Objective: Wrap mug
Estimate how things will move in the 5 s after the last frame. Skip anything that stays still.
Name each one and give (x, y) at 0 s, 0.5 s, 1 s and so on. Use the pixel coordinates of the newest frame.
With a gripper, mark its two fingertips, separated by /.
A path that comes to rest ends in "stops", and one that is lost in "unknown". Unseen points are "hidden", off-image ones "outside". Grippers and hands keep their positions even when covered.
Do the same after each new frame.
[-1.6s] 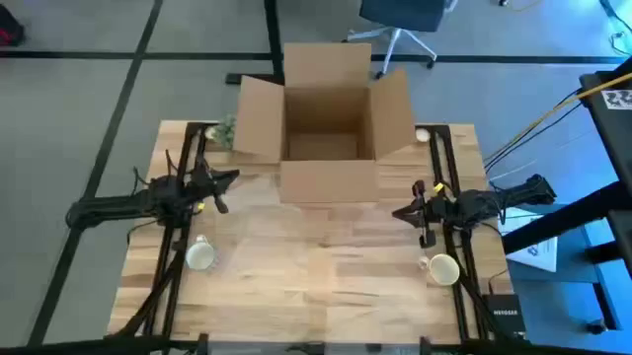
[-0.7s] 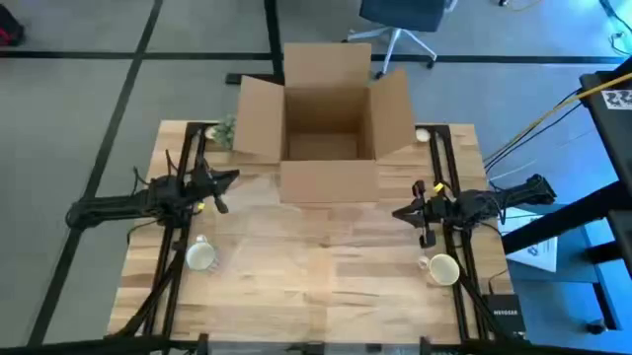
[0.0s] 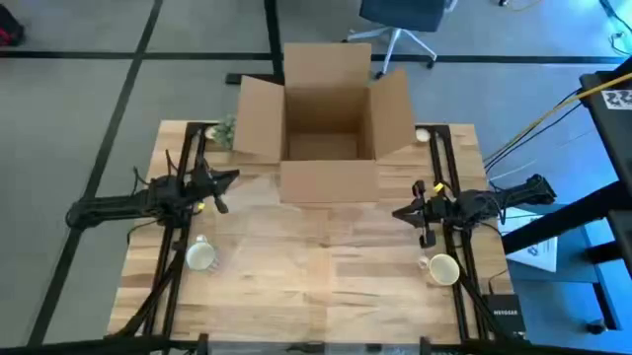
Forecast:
cream ceramic mug: (441, 269) (441, 269) (441, 269) (441, 269) (441, 269) (441, 269) (441, 269) (433, 269) (416, 270) (397, 271) hidden
right gripper: (392, 212)/(392, 215) (393, 211)/(393, 214) (396, 210)/(396, 216) (405, 212)/(409, 224) (415, 213)/(421, 232) (430, 233)/(442, 252) (441, 252)/(452, 267) (435, 256)/(441, 264) (418, 256)/(422, 263) (390, 256)/(394, 262) (380, 254)/(385, 264)

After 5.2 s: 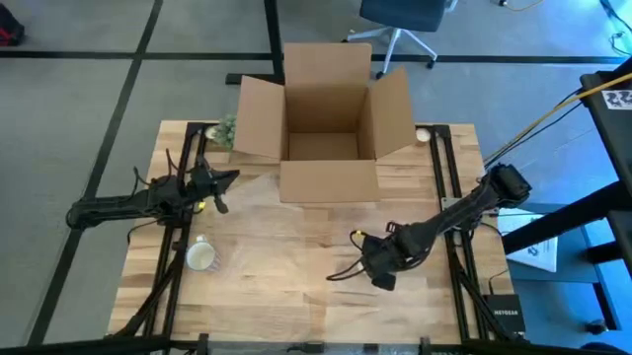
clear bubble wrap sheet: (376, 277) (376, 277) (376, 277) (376, 277) (376, 277) (376, 277) (376, 273) (375, 265) stops
right gripper: (379, 252)/(386, 265) (393, 289)/(402, 303) (406, 325)/(418, 341) (399, 335)/(408, 350) (387, 337)/(393, 351) (387, 340)/(389, 344) (386, 318)/(388, 322) (392, 288)/(394, 292) (393, 269)/(398, 274) (407, 287)/(417, 292) (418, 309)/(431, 311)

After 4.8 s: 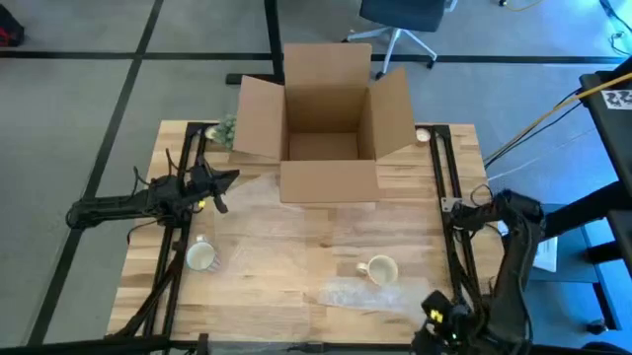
left gripper: (239, 171)/(239, 174) (239, 171)/(239, 174) (239, 171)/(239, 174) (239, 171)/(239, 174) (239, 171)/(239, 174) (240, 171)/(240, 174) (243, 173)/(242, 176) (246, 174)/(245, 177) (257, 187)/(256, 190) (273, 206)/(272, 209) (280, 220)/(279, 223)
right gripper: (423, 309)/(436, 313) (411, 310)/(423, 308) (399, 312)/(409, 303) (394, 288)/(401, 283) (388, 265)/(393, 264) (390, 245)/(393, 247) (401, 231)/(404, 233) (413, 217)/(416, 219) (411, 223)/(416, 228) (399, 241)/(406, 251) (384, 248)/(391, 261)

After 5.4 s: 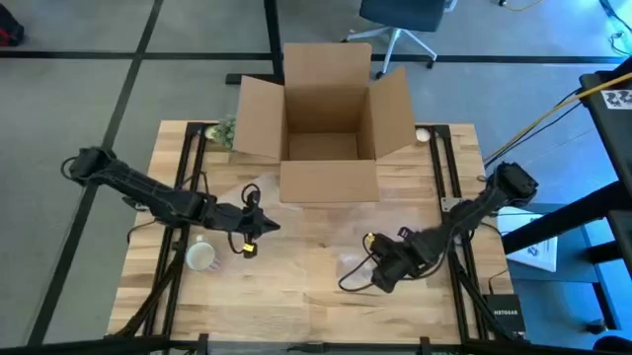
cream ceramic mug: hidden hidden (386, 260) (385, 258) hidden hidden hidden hidden hidden (376, 261) (371, 262)
left gripper: (280, 226)/(279, 228) (280, 226)/(279, 228) (280, 226)/(279, 228) (280, 226)/(279, 228) (280, 226)/(279, 228) (280, 226)/(279, 228) (280, 226)/(279, 228) (277, 234)/(277, 237) (288, 247)/(288, 250) (315, 254)/(315, 257) (330, 252)/(329, 255)
right gripper: (374, 248)/(381, 261) (373, 249)/(378, 258) (386, 238)/(391, 247) (391, 232)/(398, 243) (385, 239)/(392, 252) (378, 246)/(386, 261) (375, 248)/(382, 262) (374, 250)/(379, 259) (373, 251)/(377, 258) (369, 252)/(372, 259) (363, 252)/(368, 261)

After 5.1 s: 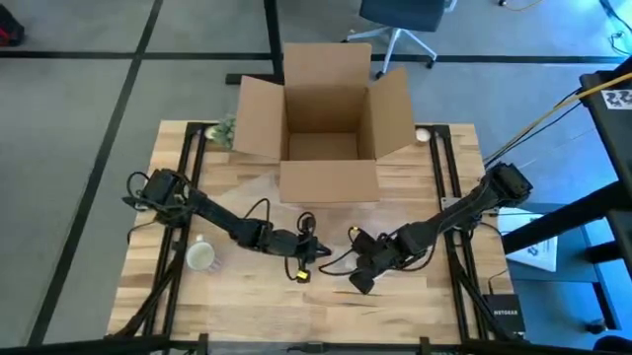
cream ceramic mug: (370, 262) (368, 263) (368, 263) (353, 263) (351, 263) (349, 265) stops
clear bubble wrap sheet: (366, 248) (365, 248) (365, 248) (358, 248) (354, 248) (349, 248) stops
left gripper: (332, 251)/(331, 254) (330, 254)/(329, 258) (330, 256)/(329, 260) (332, 256)/(332, 261) (344, 256)/(343, 262) (345, 255)/(342, 266) (344, 257)/(339, 269) (344, 258)/(339, 270) (348, 264)/(345, 272) stops
right gripper: (361, 251)/(367, 261) (382, 242)/(390, 256) (403, 266)/(408, 274) (372, 265)/(376, 273) (364, 264)/(367, 270) (361, 265)/(364, 270) (365, 267)/(366, 270) (360, 272)/(362, 276) (355, 270)/(357, 274) (361, 273)/(362, 276) (354, 275)/(355, 278)

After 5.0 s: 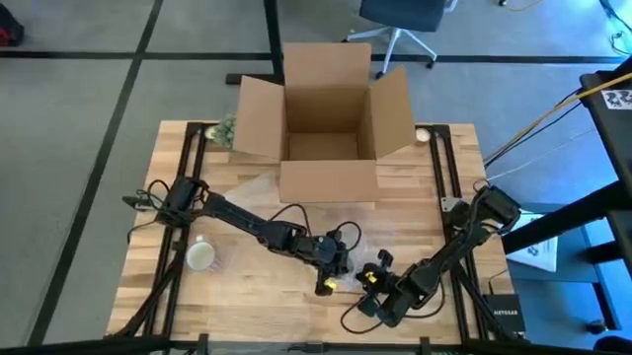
left gripper: (349, 268)/(347, 273) (349, 268)/(347, 273) (349, 266)/(347, 271) (340, 262)/(338, 267) (312, 259)/(309, 265) (336, 262)/(335, 266) (340, 263)/(339, 267) stops
right gripper: (354, 275)/(355, 278) (349, 272)/(350, 275) (346, 271)/(347, 273) (346, 271)/(347, 274) (346, 271)/(347, 274) (345, 271)/(346, 274) (345, 270)/(346, 273) (345, 260)/(346, 264) (341, 256)/(343, 261) (358, 243)/(361, 249) (346, 242)/(349, 248)

